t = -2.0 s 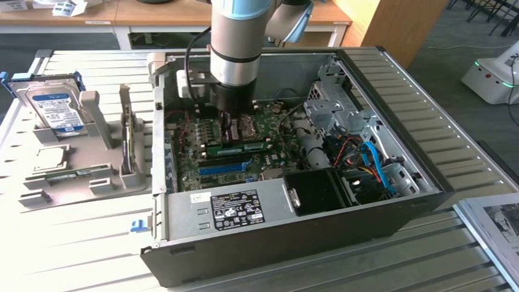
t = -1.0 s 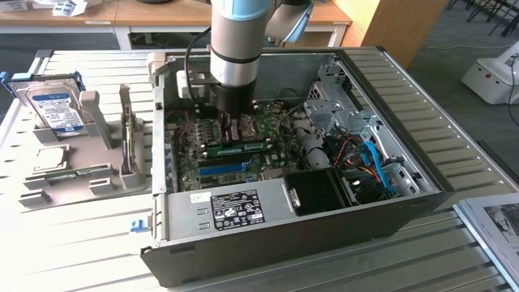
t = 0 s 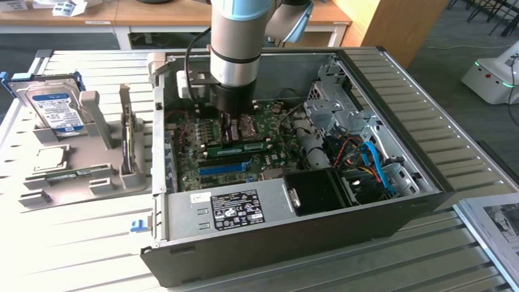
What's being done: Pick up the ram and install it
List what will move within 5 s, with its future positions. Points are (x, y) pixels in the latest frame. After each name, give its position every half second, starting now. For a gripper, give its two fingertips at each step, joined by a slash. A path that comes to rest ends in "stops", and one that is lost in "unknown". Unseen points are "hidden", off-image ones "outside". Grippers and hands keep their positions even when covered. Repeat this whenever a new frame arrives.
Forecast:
black robot gripper: (227, 148)/(227, 145) (227, 148)/(227, 145) (227, 147)/(227, 144) (227, 145)/(227, 143) (227, 141)/(227, 139) (227, 136)/(227, 134) (228, 131)/(228, 129) (228, 126)/(228, 123) (229, 120)/(229, 118) (229, 114)/(229, 112) (229, 109)/(229, 106)

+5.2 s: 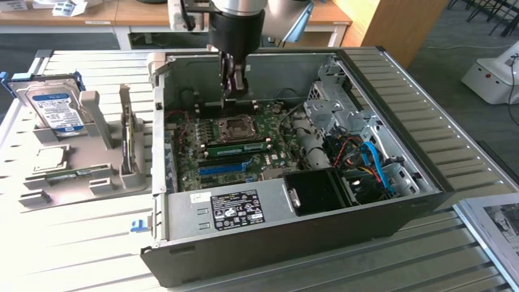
black robot gripper: (230, 106)/(230, 104) (230, 104)/(230, 102) (230, 102)/(230, 100) (234, 101)/(234, 99) (239, 101)/(239, 99) (244, 101)/(244, 99) (246, 101)/(246, 99) stops

